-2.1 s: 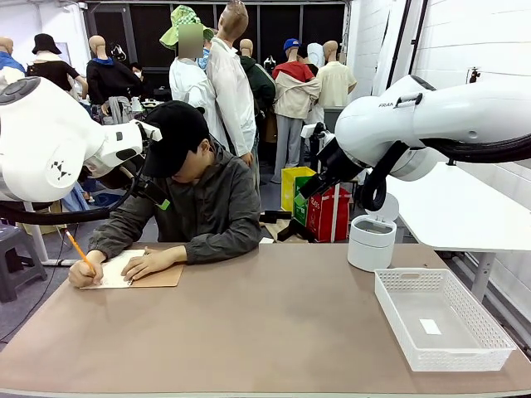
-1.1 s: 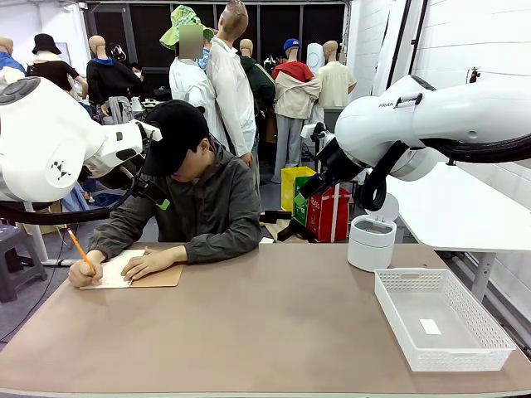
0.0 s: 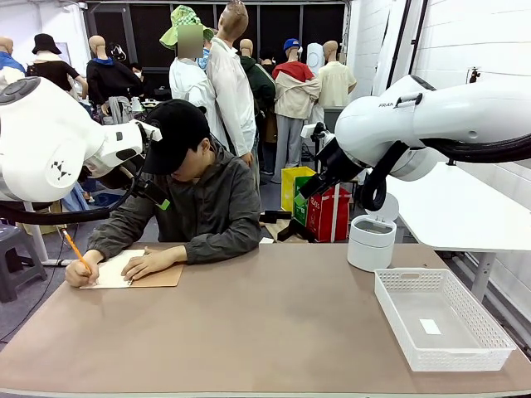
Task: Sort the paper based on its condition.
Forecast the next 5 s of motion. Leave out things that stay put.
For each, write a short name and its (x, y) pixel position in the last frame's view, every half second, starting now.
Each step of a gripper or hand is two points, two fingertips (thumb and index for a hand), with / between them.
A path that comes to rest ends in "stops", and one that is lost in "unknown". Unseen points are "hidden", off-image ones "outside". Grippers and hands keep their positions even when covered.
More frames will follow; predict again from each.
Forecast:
orange pencil: (80, 255) (79, 255) (79, 255) (77, 251) (77, 252) (75, 254) (73, 255) (74, 254) (74, 253) (67, 252) (87, 259)
hand on the left: (92, 274)/(90, 280) (91, 273)/(88, 280) (90, 273)/(88, 279) (89, 272)/(85, 279) (90, 273)/(87, 279) (88, 273)/(85, 279) (87, 273)/(83, 279) (87, 273)/(83, 279) (86, 272)/(83, 279) (80, 269)/(78, 277) (81, 265)/(76, 270)

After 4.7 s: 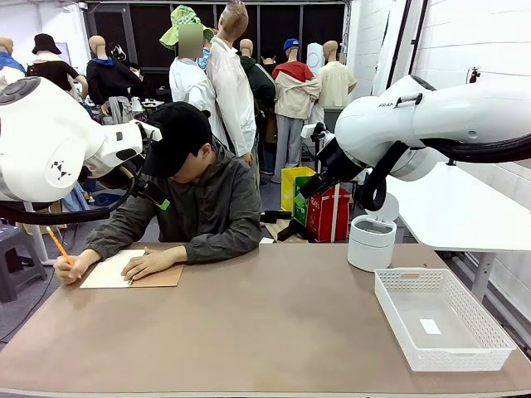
white sheet of notebook paper: (114, 269) (114, 269) (114, 269) (115, 268) (115, 268) (115, 267) (115, 266) (114, 267) (115, 267) (117, 265) (124, 257)
orange pencil: (63, 251) (101, 261) (137, 260) (193, 267) (197, 269) (201, 272) stops
hand on the left: (76, 268)/(76, 276) (90, 262)/(83, 266) (122, 260)/(115, 264) (124, 276)/(119, 283) (123, 274)/(119, 281) (123, 272)/(119, 279) (123, 271)/(119, 278) (123, 271)/(119, 279) (124, 269)/(119, 279) (126, 267)/(120, 278) (139, 259)/(134, 267)
hand on the right: (145, 250)/(122, 274) (142, 248)/(124, 271) (146, 254)/(145, 262) (188, 261)/(187, 271) (188, 266)/(191, 275) (189, 271)/(194, 279) (188, 273)/(194, 281) (150, 269)/(149, 283) (125, 272)/(124, 285) (132, 272)/(129, 282) (143, 270)/(137, 282)

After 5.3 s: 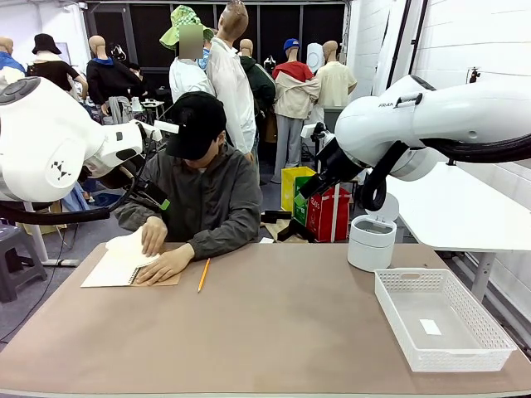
white sheet of notebook paper: (133, 247) (143, 235) (154, 223) (160, 221) (166, 217) (178, 211) (187, 216) (241, 240) (252, 243) (255, 247) (255, 247)
hand on the left: (158, 246)/(152, 255) (160, 225)/(157, 233) (162, 204)/(163, 211) (158, 201)/(163, 208) (154, 204)/(158, 211) (155, 205)/(156, 211) (145, 205)/(147, 211) (184, 236)/(182, 241) stops
hand on the right: (143, 270)/(137, 282) (146, 260)/(142, 271) (150, 250)/(147, 260) (172, 232)/(166, 243) (199, 213)/(185, 227) (200, 207)/(187, 222) (212, 217)/(204, 226) (251, 236)/(246, 249) (260, 240)/(253, 251) stops
robot's right gripper: (318, 194)/(297, 203) (318, 194)/(297, 203) (318, 194)/(297, 203) (318, 194)/(297, 203) (318, 194)/(297, 203) (318, 194)/(297, 203) (318, 194)/(297, 203) (318, 196)/(297, 203) (325, 219)/(300, 210) (329, 230)/(304, 217) (328, 228)/(303, 214)

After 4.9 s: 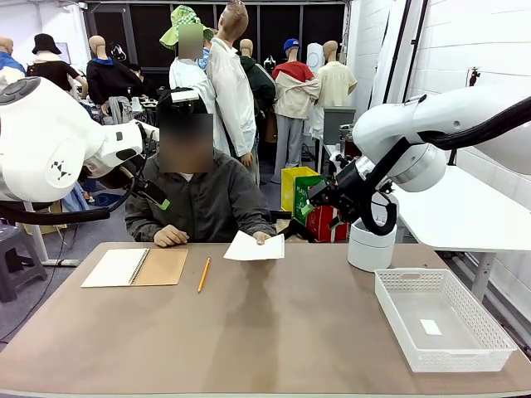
white sheet of notebook paper: (254, 247) (258, 246) (261, 245) (264, 244) (265, 245) (267, 246) (269, 247) (269, 247) (268, 247) (282, 248) (321, 249)
hand on the right: (261, 242)/(255, 254) (262, 242)/(256, 253) (263, 241)/(258, 252) (265, 240)/(259, 251) (266, 241)/(260, 252) (266, 241)/(261, 252) (267, 242)/(261, 253) (267, 242)/(261, 254) (266, 241)/(260, 255) (253, 243)/(249, 257) (220, 248)/(222, 261)
robot's right gripper: (328, 228)/(303, 214) (325, 233)/(303, 211) (315, 255)/(300, 226) (309, 265)/(296, 234) (303, 266)/(292, 234) (292, 268)/(283, 236) (288, 263)/(281, 236) (287, 258)/(283, 241) (288, 253)/(287, 250) (287, 250)/(287, 249) (321, 232)/(321, 232)

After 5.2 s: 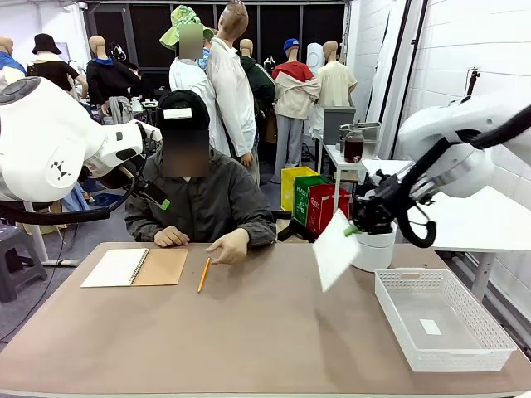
white sheet of notebook paper: (336, 250) (382, 267) (378, 265) (405, 271) (419, 281) (419, 292) (418, 303) (421, 308) (425, 315) (424, 321) (424, 321)
orange pencil: (204, 274) (203, 274) (193, 264) (182, 255) (173, 255) (169, 251) (164, 247) (155, 254) (151, 252) (141, 263) (148, 267)
hand on the left: (187, 238)/(186, 243) (187, 238)/(186, 243) (187, 235)/(186, 240) (175, 245)/(168, 252) (176, 251)/(170, 258) (176, 249)/(169, 256) (177, 247)/(168, 254) (166, 250)/(159, 258) (166, 247)/(154, 255) (153, 265)/(143, 269) (157, 272)/(149, 272)
hand on the right: (207, 250)/(212, 262) (201, 265)/(207, 269) (193, 251)/(196, 261) (189, 246)/(189, 256) (186, 244)/(186, 253) (183, 233)/(182, 243) (180, 222)/(178, 233) (178, 214)/(173, 226) (187, 207)/(173, 226) (177, 211)/(172, 226) (173, 215)/(171, 227)
robot's right gripper: (345, 236)/(345, 236) (387, 251)/(387, 251) (386, 251)/(386, 251) (414, 256)/(413, 255) (425, 265)/(425, 265) (418, 278)/(417, 278) (426, 289)/(426, 289) (434, 299)/(431, 298) (445, 307)/(423, 301) (463, 292)/(425, 283) (463, 287)/(424, 279)

